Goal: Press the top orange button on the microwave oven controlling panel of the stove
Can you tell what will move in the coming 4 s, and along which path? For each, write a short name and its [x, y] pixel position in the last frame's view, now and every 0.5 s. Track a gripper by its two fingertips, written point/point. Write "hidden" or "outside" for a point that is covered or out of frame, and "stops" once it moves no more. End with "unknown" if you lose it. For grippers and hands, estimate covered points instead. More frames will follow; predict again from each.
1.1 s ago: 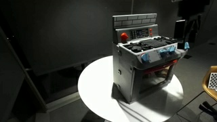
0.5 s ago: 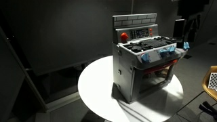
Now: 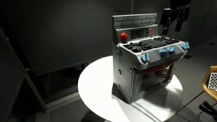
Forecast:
black robot gripper: [164, 34]/[177, 31] [157, 32]/[171, 29] [154, 30]/[169, 28] [154, 30]/[169, 28] [154, 31]/[168, 29] [152, 31]/[166, 30] [151, 31]/[166, 30] [155, 30]/[169, 29] [164, 27]/[178, 25]

